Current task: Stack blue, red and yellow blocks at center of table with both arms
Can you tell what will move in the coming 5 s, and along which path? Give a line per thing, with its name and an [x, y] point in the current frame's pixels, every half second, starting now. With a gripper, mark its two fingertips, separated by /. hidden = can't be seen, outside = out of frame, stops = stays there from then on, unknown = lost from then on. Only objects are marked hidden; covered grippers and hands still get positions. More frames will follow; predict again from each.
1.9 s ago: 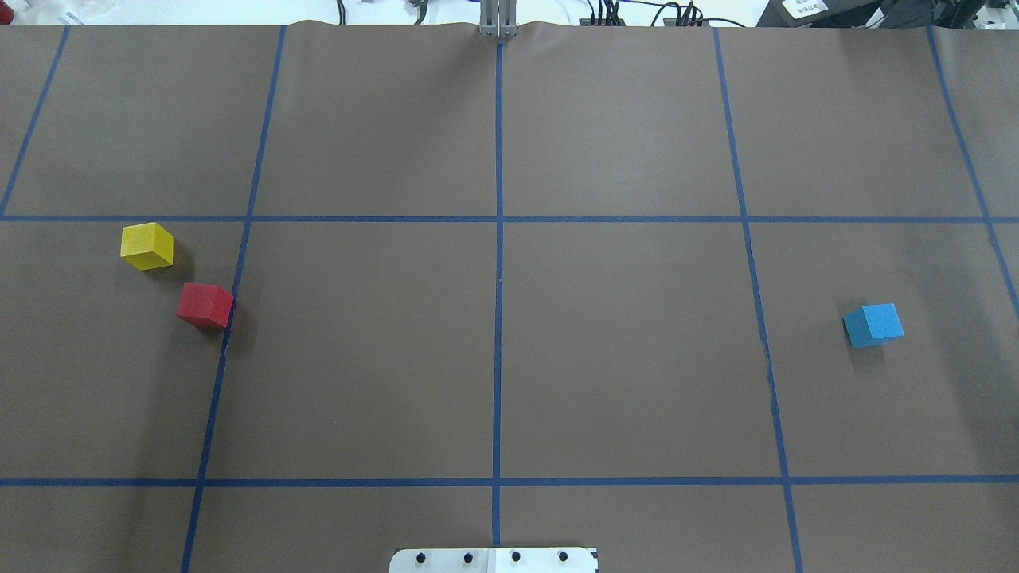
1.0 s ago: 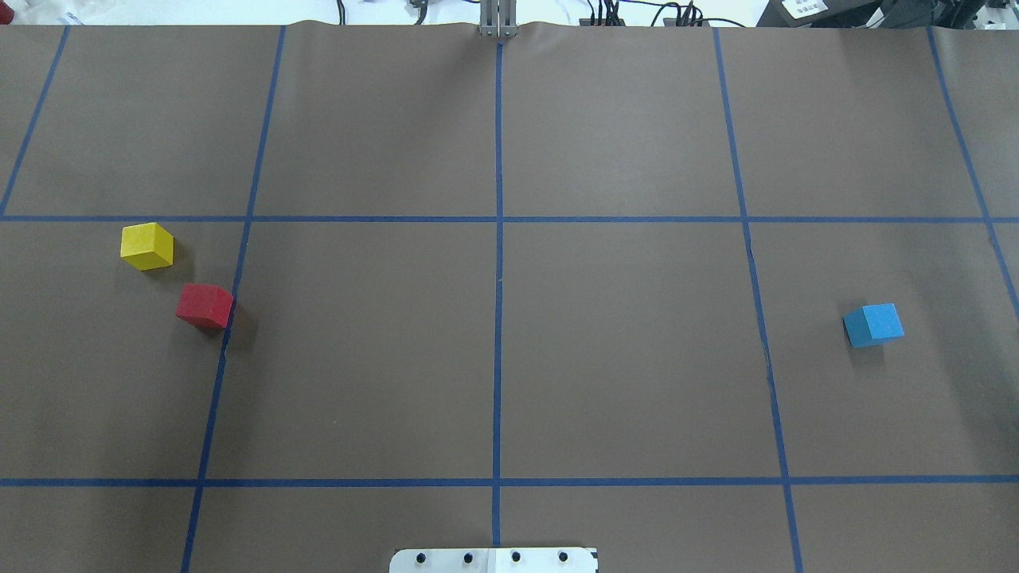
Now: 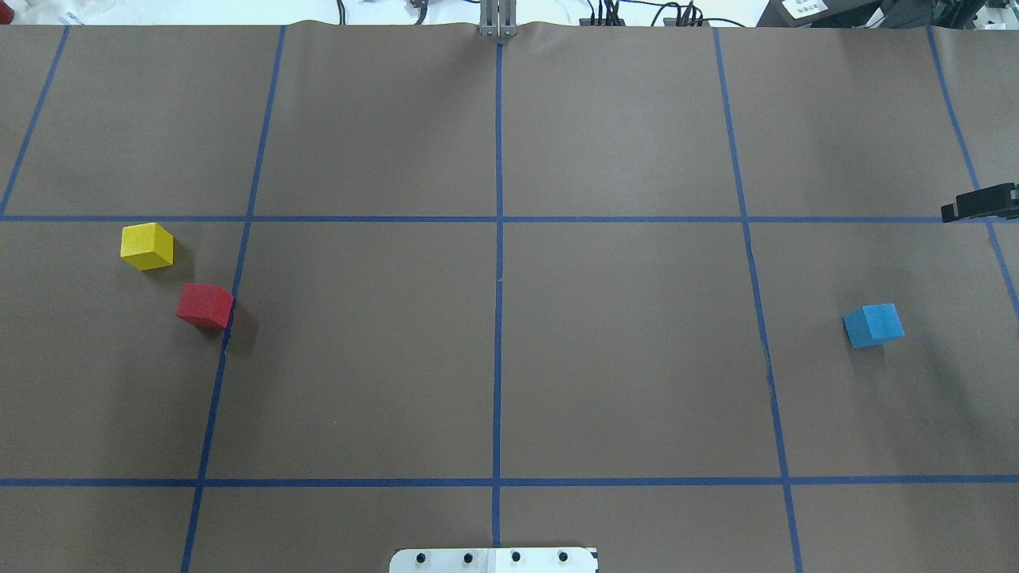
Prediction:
blue block: [872, 325] [872, 325] [872, 325] [867, 323] [826, 313] [677, 282] [529, 252] [489, 287] stops
robot's right gripper: [948, 216]/[1007, 212] [877, 274]/[935, 274] [851, 309]/[909, 306] [856, 327]/[907, 322] [822, 312]/[853, 308] [677, 242]/[710, 241] [514, 247]/[548, 251] [474, 286]/[507, 289] [471, 284]/[510, 288] [477, 225]/[538, 231] [610, 106]/[675, 107]

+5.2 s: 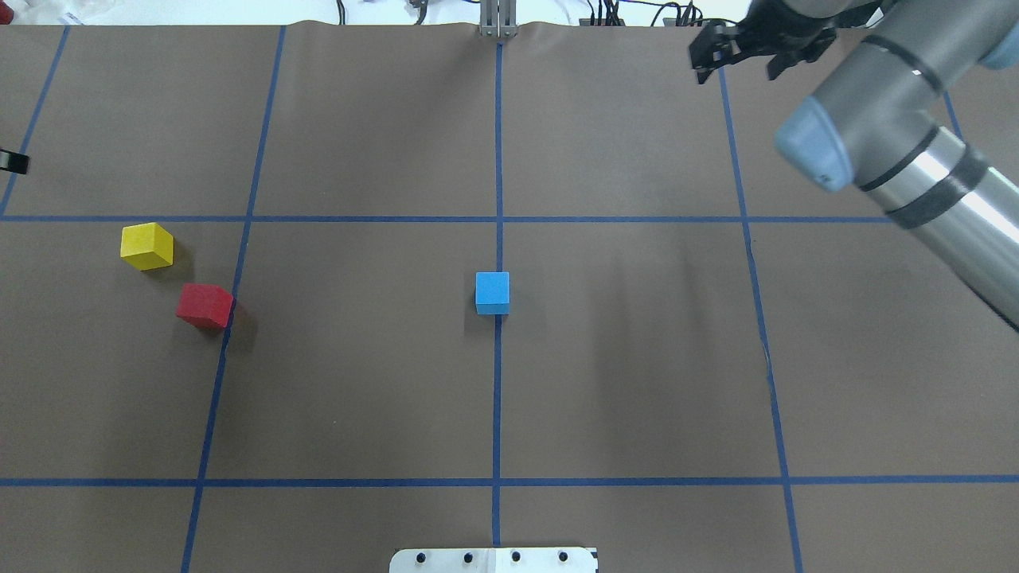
red block: [205, 306] [205, 306] [206, 306] [207, 305] [216, 299] [265, 274] [383, 259] [473, 266] [487, 275] stops
robot's left gripper: outside/[20, 164] [138, 254]/[193, 265] [160, 295]/[214, 308] [174, 302]/[227, 315] [193, 304]/[224, 313] [246, 274]/[281, 283] [363, 250]/[401, 256] [460, 265]/[497, 270] [473, 278]/[509, 283] stops
robot's right gripper: [694, 81]/[760, 77] [881, 81]/[941, 64] [918, 91]/[976, 71] [918, 91]/[977, 71] [919, 92]/[978, 72] [957, 112]/[1017, 95] outside outside outside stops

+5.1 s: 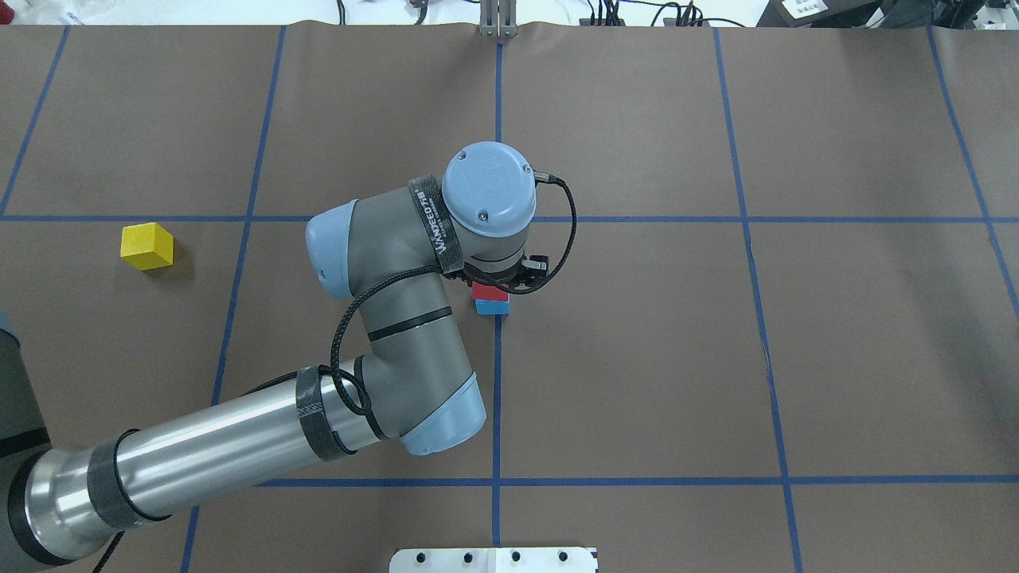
robot's left gripper: [475, 281]/[510, 285] [474, 281]/[512, 286] [462, 272]/[522, 280] [339, 224]/[402, 246] [135, 179]/[188, 214] [91, 204]/[144, 225] [89, 214]/[149, 217] [103, 240]/[163, 242] [111, 250]/[171, 254] [119, 254]/[174, 259] [127, 252]/[175, 258]

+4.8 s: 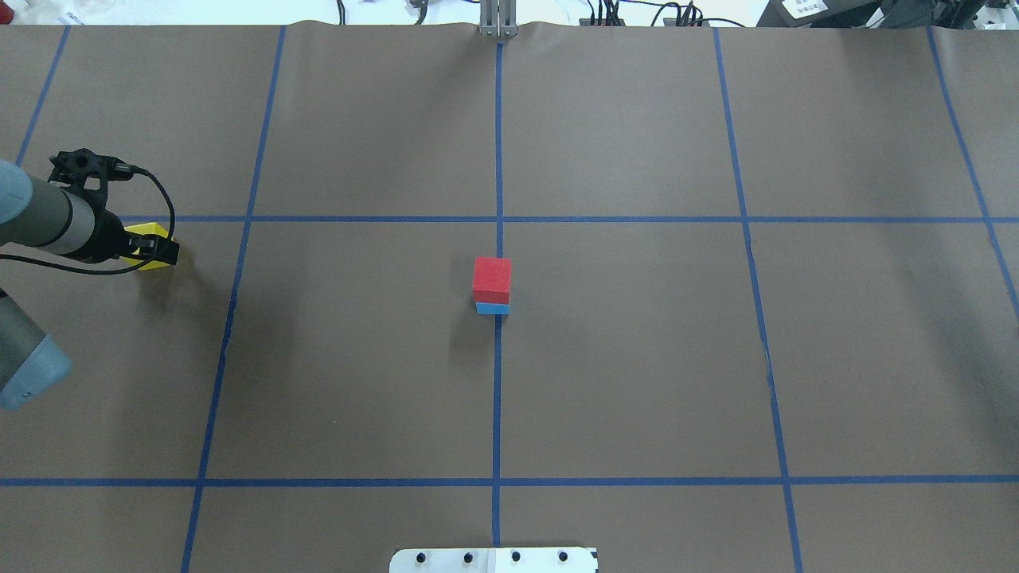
yellow block: [146, 245] [164, 225] [188, 204] [284, 172] [423, 240] [470, 261] [490, 270] stops
robot's left gripper: [122, 253]/[175, 259] [141, 251]/[173, 255] [175, 214]/[208, 219] [269, 187]/[308, 191] [406, 252]/[446, 257] [455, 274]/[494, 278] [472, 284]/[510, 289] stops

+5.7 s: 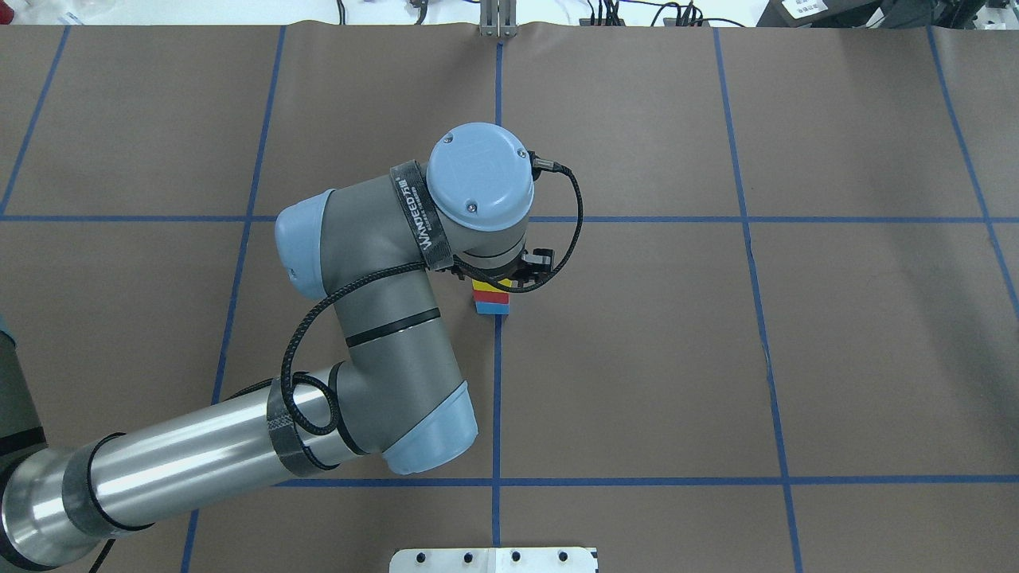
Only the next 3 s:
robot's left gripper: [467, 272]/[518, 279] [384, 230]/[453, 240] [126, 136]/[196, 163] outside outside outside outside

